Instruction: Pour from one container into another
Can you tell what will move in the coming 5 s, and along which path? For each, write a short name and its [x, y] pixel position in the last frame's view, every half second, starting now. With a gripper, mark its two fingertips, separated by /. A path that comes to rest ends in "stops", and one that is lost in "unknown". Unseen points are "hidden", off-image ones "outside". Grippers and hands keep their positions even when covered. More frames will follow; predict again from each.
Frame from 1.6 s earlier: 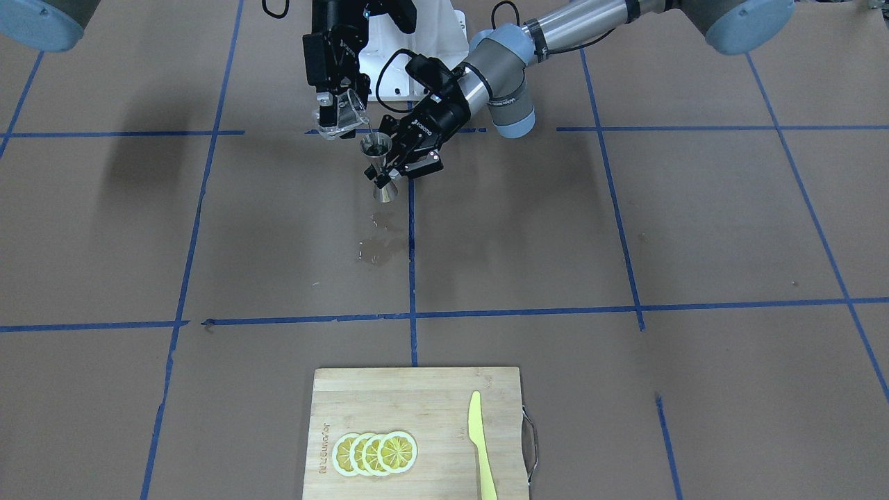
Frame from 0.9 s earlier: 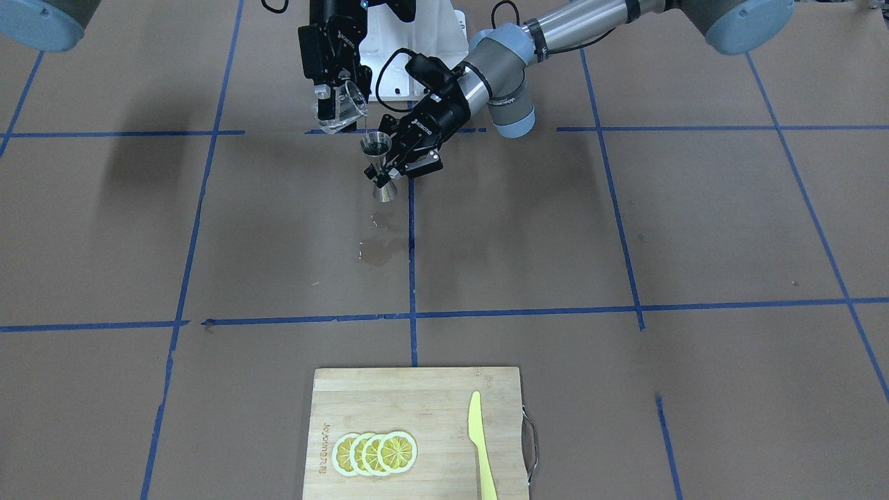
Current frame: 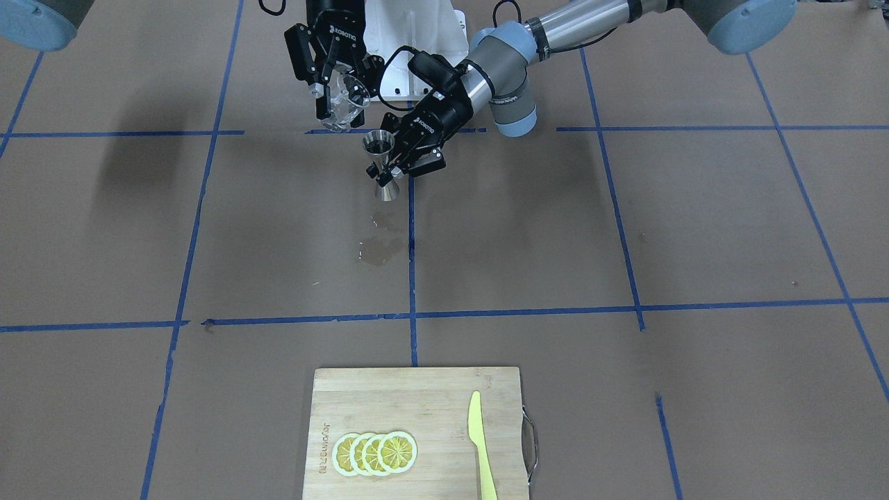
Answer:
clear glass measuring cup: [344, 104] [307, 116] [270, 128] [232, 140] stops
steel double-cone jigger: [382, 165] [431, 174] [480, 182] [529, 191] [599, 197] [673, 203] [719, 207] [706, 207] [689, 209] [684, 207] [690, 200]
robot's left gripper: [378, 184]/[370, 177] [398, 186]/[389, 179] [442, 195]/[432, 189] [520, 213]/[509, 207] [627, 210]/[614, 206] [704, 220]/[690, 219] [730, 226]/[717, 226] [707, 226]/[694, 224] [684, 228]/[673, 226] [684, 227]/[673, 225] [695, 219]/[684, 217]
robot's right gripper: [359, 122]/[330, 115] [334, 127]/[300, 123] [293, 144]/[257, 143] [255, 160]/[220, 160] stops

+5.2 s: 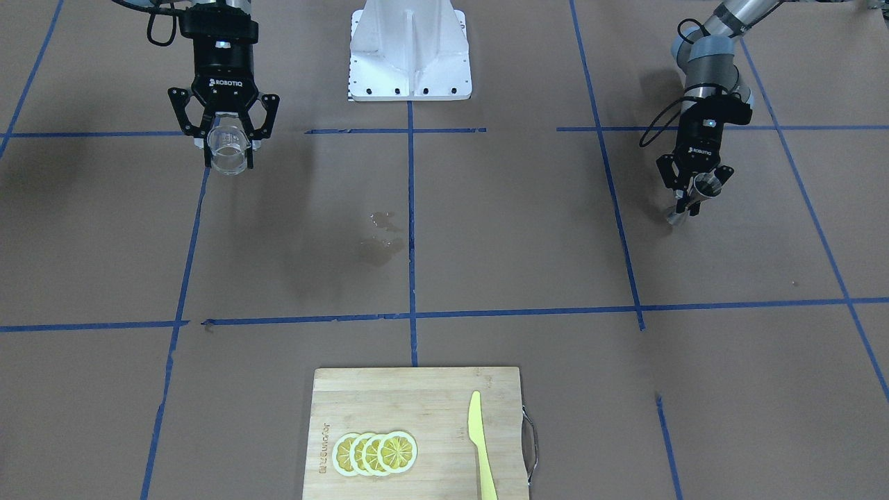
clear glass measuring cup: [229, 146] [230, 147] [231, 149] [231, 148] [232, 147] [232, 147] [232, 147] [232, 150] [232, 152] [232, 154] [233, 168]
robot's left gripper: [692, 216]/[681, 214] [692, 211]/[681, 209] [691, 210]/[680, 207] [688, 209]/[678, 207] [698, 209]/[667, 201] [705, 204]/[661, 192] [711, 194]/[667, 181] [733, 177]/[690, 162] [788, 164]/[744, 149] [807, 167]/[768, 151] [816, 232]/[772, 224]

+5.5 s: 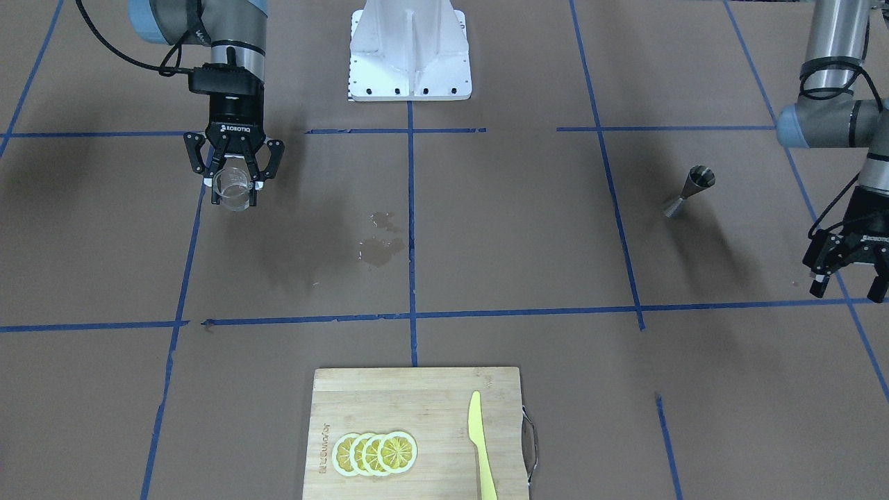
clear glass measuring cup: [235, 185] [234, 210] [215, 226] [208, 227] stops
robot's right gripper: [256, 204]/[225, 202] [254, 226]/[226, 225] [239, 242]/[211, 243] [225, 240]/[197, 241] [228, 236]/[201, 238] [229, 235]/[202, 236] [228, 235]/[201, 237] [229, 234]/[200, 236] [230, 233]/[197, 235] [232, 222]/[183, 227] [236, 212]/[187, 218]

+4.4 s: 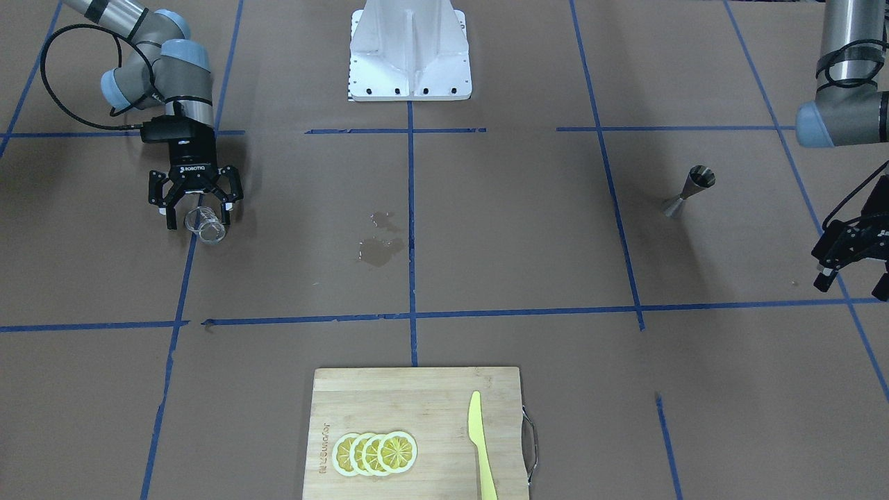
robot's left gripper: [877, 299]/[821, 290] [875, 296]/[821, 287] [869, 289]/[817, 280] [870, 286]/[819, 279] [874, 284]/[824, 279] [881, 288]/[830, 284] outside/[876, 289] outside outside/[887, 209] outside/[880, 180] outside
robot's right gripper: [231, 224]/[183, 228] [236, 215]/[188, 220] [213, 196]/[165, 203] [155, 184]/[108, 193] [127, 195]/[78, 203] [81, 232]/[27, 240] [3, 265]/outside outside outside outside outside

